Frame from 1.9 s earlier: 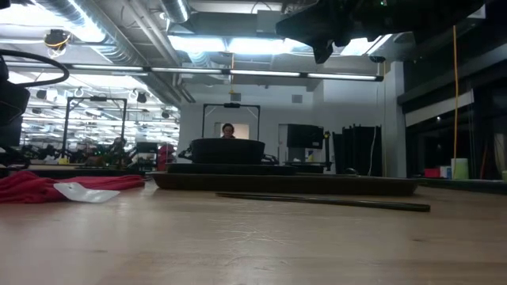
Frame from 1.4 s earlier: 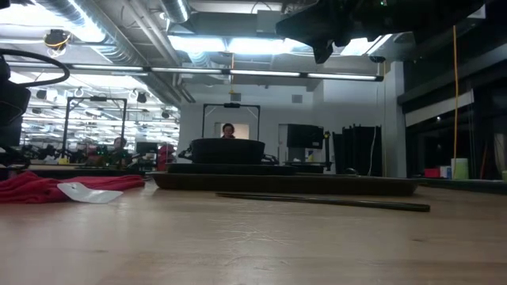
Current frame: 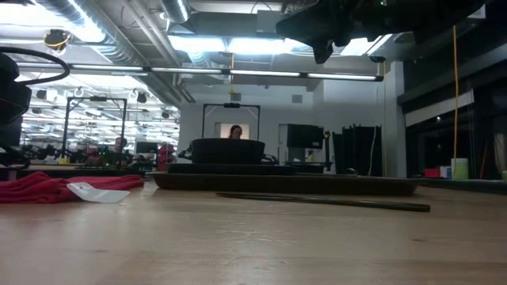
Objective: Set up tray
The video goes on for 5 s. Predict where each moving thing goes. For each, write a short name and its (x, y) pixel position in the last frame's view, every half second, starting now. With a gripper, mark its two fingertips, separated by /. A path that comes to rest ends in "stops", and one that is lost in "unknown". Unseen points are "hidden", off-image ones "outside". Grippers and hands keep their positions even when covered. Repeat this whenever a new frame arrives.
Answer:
red cloth napkin: (59, 188) (58, 186) (61, 185) (69, 184) (105, 159) (131, 140) (141, 136) (144, 134) (146, 132) (148, 128) (149, 127)
robot's left gripper: outside outside outside (25, 185)/(25, 185) (74, 129)/(74, 129) (115, 90)/(115, 90) (135, 84)/(135, 84) (141, 82)/(141, 81) (143, 77)/(143, 77) (147, 68)/(147, 68) (147, 67)/(147, 67)
robot's right gripper: (277, 27)/(276, 28) (277, 27)/(276, 28) (277, 27)/(276, 28) (277, 26)/(276, 28) (279, 0)/(278, 2) (244, 6)/(244, 7) (202, 39)/(202, 36) (173, 45)/(177, 41) (169, 66)/(174, 63) (173, 76)/(178, 73) (174, 78)/(178, 73)

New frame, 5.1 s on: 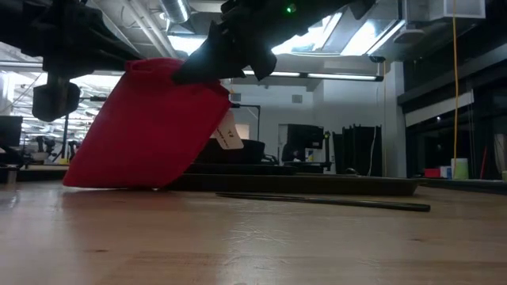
red cloth napkin: (149, 127) (146, 126) (155, 117) (180, 95) (224, 88) (271, 84) (312, 86) (322, 111) (326, 136) (326, 150) (319, 143)
robot's left gripper: (147, 67)/(147, 67) (149, 60)/(149, 59) (143, 59)/(145, 39) (136, 3)/outside outside (174, 34)/(172, 30) (196, 51)/(196, 51) (201, 59)/(201, 59) (203, 63)/(203, 63) stops
robot's right gripper: (175, 78)/(178, 74) (178, 78)/(179, 78) (183, 71)/(183, 70) (211, 26)/(211, 26) outside (291, 16)/(290, 16) (319, 31)/(319, 31) (325, 65)/(325, 65) (316, 97)/(316, 96) (317, 128)/(316, 128) (311, 114)/(310, 113)

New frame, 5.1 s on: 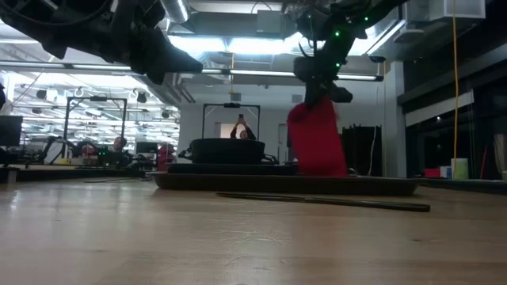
red cloth napkin: (317, 141) (315, 139) (314, 148) (326, 155) (333, 162) (341, 165) (343, 168) (347, 173) stops
robot's left gripper: (202, 69)/(202, 68) (201, 71)/(201, 71) (201, 71)/(201, 71) (201, 71)/(201, 71) (201, 71)/(201, 71) (201, 71)/(201, 71) (201, 71)/(201, 71) (201, 71)/(201, 71) (201, 71)/(201, 71) (197, 63)/(197, 63) (173, 53)/(173, 53)
robot's right gripper: (307, 108)/(307, 107) (308, 104)/(307, 103) (309, 120)/(308, 119) (321, 134)/(320, 134) (331, 148)/(330, 147) (339, 158)/(338, 158) (342, 163)/(336, 160) (354, 167)/(348, 165) (350, 162)/(346, 161) (344, 130)/(344, 130) (361, 90)/(361, 90)

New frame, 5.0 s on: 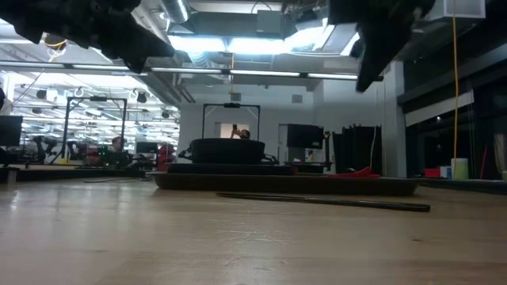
robot's left gripper: (173, 53)/(173, 53) (175, 47)/(175, 47) (177, 42)/(177, 42) stops
robot's right gripper: (361, 90)/(361, 90) (404, 67)/(405, 68) (505, 76)/(505, 76) outside outside outside outside outside outside outside outside

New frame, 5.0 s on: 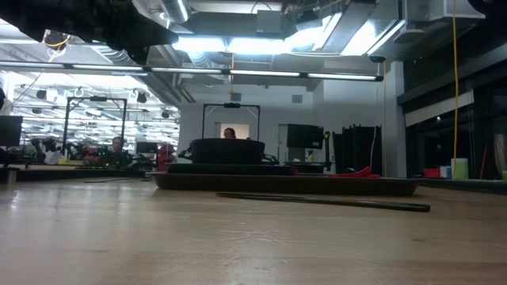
metal utensil: hidden hidden hidden hidden hidden hidden (393, 64) (374, 89) (371, 114) (348, 120) (334, 127)
robot's left gripper: (177, 40)/(177, 39) (177, 39)/(177, 39) (177, 39)/(177, 39) (178, 40)/(178, 40) (178, 40)/(178, 40) (178, 41)/(178, 41) (175, 54)/(175, 54) (175, 59)/(175, 59) (175, 58)/(175, 58) (178, 73)/(178, 73) (178, 83)/(178, 83)
robot's right gripper: outside outside outside outside outside (465, 53)/(467, 53) (387, 65)/(389, 65) (354, 110)/(355, 109) (348, 118)/(349, 119) (331, 117)/(332, 117) (322, 120)/(324, 121)

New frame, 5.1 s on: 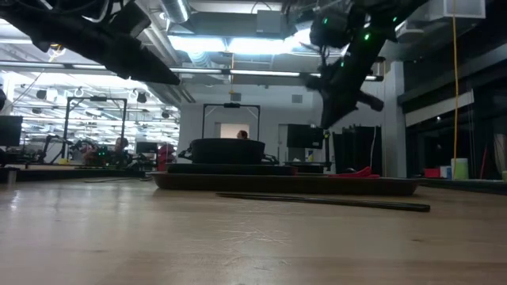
metal utensil: (331, 129) (333, 145) (335, 162) (336, 172) hidden hidden hidden hidden hidden hidden hidden
robot's right gripper: (323, 129)/(324, 129) (326, 160)/(328, 160) (333, 170)/(334, 170) (329, 174)/(330, 174) (329, 179)/(332, 180) (329, 179)/(332, 179) (329, 179)/(332, 179) (327, 179)/(334, 179) (324, 177)/(336, 178) (308, 146)/(319, 146) (312, 111)/(320, 113)

